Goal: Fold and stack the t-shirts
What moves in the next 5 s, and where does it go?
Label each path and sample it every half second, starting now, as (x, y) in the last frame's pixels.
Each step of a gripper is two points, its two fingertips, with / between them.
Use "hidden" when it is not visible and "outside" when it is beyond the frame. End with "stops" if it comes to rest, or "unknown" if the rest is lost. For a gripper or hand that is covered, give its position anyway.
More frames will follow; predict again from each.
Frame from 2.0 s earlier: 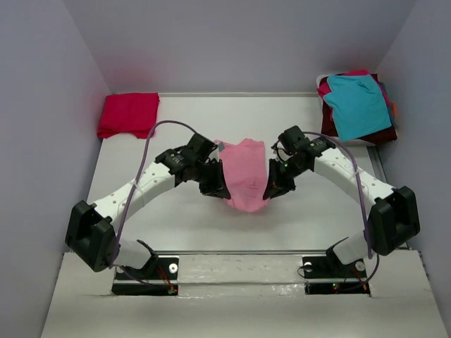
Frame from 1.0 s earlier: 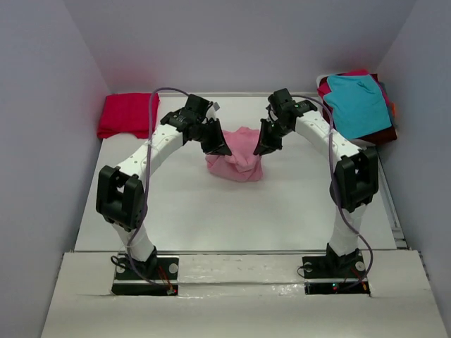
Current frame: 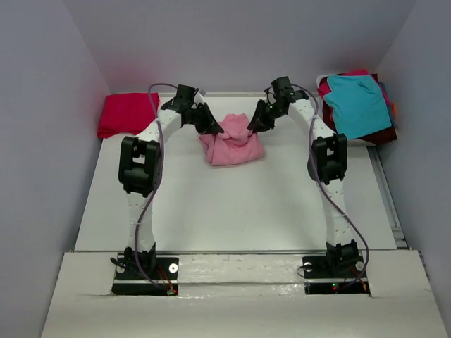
pink t-shirt: (232, 141) (221, 133) (213, 127) (209, 121) stops
robot's left gripper: (223, 131)/(223, 131) (209, 118)/(209, 118) (201, 109)/(201, 109) (191, 113)/(199, 102) (186, 121)/(200, 111) (167, 130)/(184, 121) (170, 140)/(186, 131) (174, 136)/(189, 128) (177, 128)/(189, 121) (180, 132)/(191, 125) (188, 129)/(188, 129)
robot's right gripper: (246, 130)/(249, 132) (242, 125)/(253, 131) (243, 123)/(257, 130) (246, 136)/(260, 143) (243, 129)/(256, 136) (229, 132)/(241, 139) (227, 132)/(235, 138) (225, 134)/(232, 140) (225, 134)/(231, 140) (224, 136)/(230, 141) (226, 138)/(227, 139)

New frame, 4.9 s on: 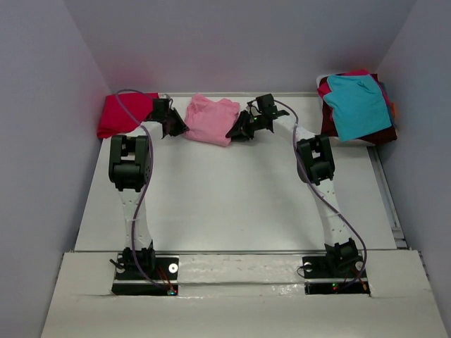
pink t-shirt: (211, 120) (219, 131) (227, 150) (231, 174) (230, 181) (230, 182) (230, 182) (230, 181) (230, 179) (231, 176) (231, 170)
robot's left gripper: (186, 130)/(188, 129) (193, 135)/(193, 135) (215, 168)/(215, 168) (209, 189)/(210, 189) (199, 184)/(214, 180) (203, 174)/(217, 171) (209, 164)/(221, 162) (216, 160)/(216, 160) (212, 151)/(212, 151) (209, 154)/(209, 154) (207, 154)/(207, 154)
robot's right gripper: (226, 137)/(228, 140) (228, 146)/(228, 146) (243, 162)/(243, 162) (257, 188)/(261, 190) (255, 182)/(266, 187) (251, 173)/(261, 177) (250, 172)/(256, 175) (251, 171)/(253, 172) (252, 170)/(253, 170) (252, 161)/(252, 161) (246, 147)/(246, 147)

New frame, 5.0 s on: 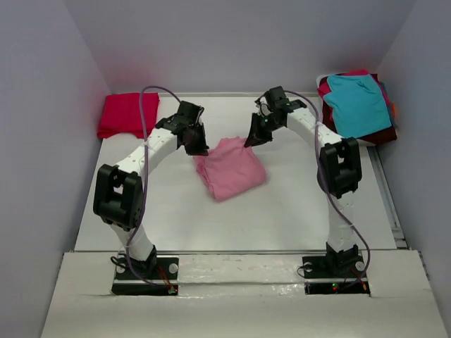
pink t-shirt: (231, 169) (227, 170) (227, 170) (226, 170) (226, 170) (221, 169) stops
robot's left gripper: (207, 154)/(207, 154) (201, 157)/(201, 157) (186, 165)/(203, 160) (202, 160)/(219, 158) (219, 172)/(232, 170) (217, 172)/(230, 171) (200, 168)/(214, 167) (191, 176)/(205, 174) (193, 178)/(206, 176) (193, 178)/(206, 176) (192, 182)/(205, 180)
robot's right gripper: (245, 147)/(245, 147) (235, 150)/(247, 154) (236, 145)/(250, 149) (243, 137)/(250, 139) (245, 162)/(245, 162) (235, 162)/(236, 162) (235, 162)/(236, 162) (236, 162)/(236, 162) (231, 149)/(237, 152) (225, 147)/(230, 151) (223, 145)/(228, 149)

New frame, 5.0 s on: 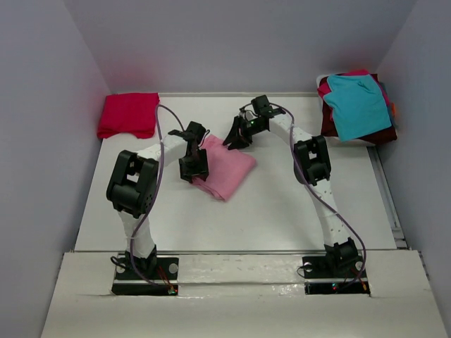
robot's left gripper: (192, 182)/(205, 180) (192, 183)/(204, 181) (191, 177)/(204, 175) (200, 165)/(213, 163) (207, 172)/(219, 170) (208, 172)/(219, 171) (207, 173)/(219, 172) (208, 174)/(219, 173) (207, 168)/(218, 167) (202, 167)/(213, 166) (198, 170)/(209, 170)
robot's right gripper: (223, 145)/(228, 149) (226, 140)/(231, 145) (232, 138)/(238, 142) (239, 160)/(245, 163) (239, 160)/(245, 163) (240, 158)/(246, 161) (238, 165)/(245, 168) (227, 173)/(233, 176) (231, 188)/(237, 191) stops

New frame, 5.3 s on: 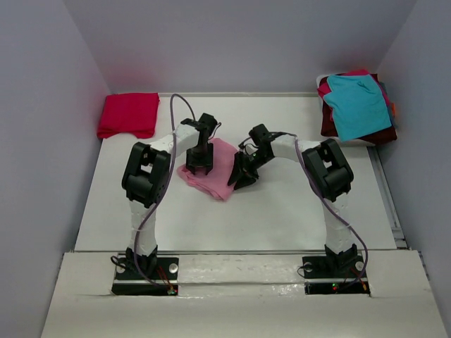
robot's left gripper: (195, 173)/(206, 173) (196, 175)/(207, 175) (199, 182)/(210, 182) (208, 189)/(218, 189) (209, 173)/(220, 172) (192, 176)/(205, 172) (182, 181)/(196, 175) (182, 183)/(195, 175) (184, 179)/(196, 170) (188, 178)/(199, 168) (194, 176)/(204, 166)
robot's right gripper: (228, 185)/(233, 189) (227, 185)/(233, 189) (231, 172)/(237, 176) (240, 159)/(247, 164) (240, 156)/(247, 160) (225, 168)/(233, 170) (229, 172)/(236, 174) (227, 172)/(234, 174) (227, 174)/(234, 177) stops

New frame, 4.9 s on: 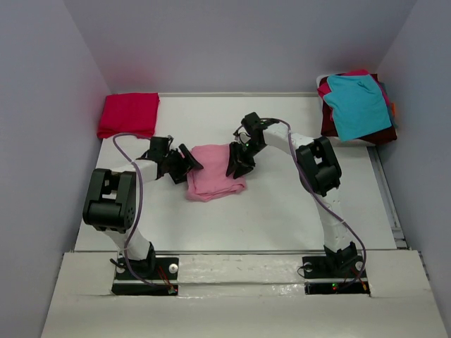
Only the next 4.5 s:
pink t-shirt: (214, 172) (215, 171) (217, 170) (217, 168) (209, 157) (186, 133) (163, 107) (150, 98) (143, 99) (138, 104)
robot's left gripper: (191, 177)/(202, 167) (203, 173)/(213, 163) (215, 171)/(218, 168) (217, 170)/(218, 170) (204, 157)/(205, 156) (183, 132)/(184, 132) (164, 106)/(165, 105) (145, 94)/(147, 93) (138, 98)/(139, 97) (132, 104)/(133, 103)
robot's right gripper: (227, 176)/(234, 178) (227, 176)/(234, 178) (228, 177)/(234, 179) (228, 173)/(242, 175) (243, 156)/(261, 158) (250, 165)/(268, 167) (259, 174)/(278, 175) (265, 178)/(285, 179) (266, 182)/(286, 184) (266, 191)/(285, 193)

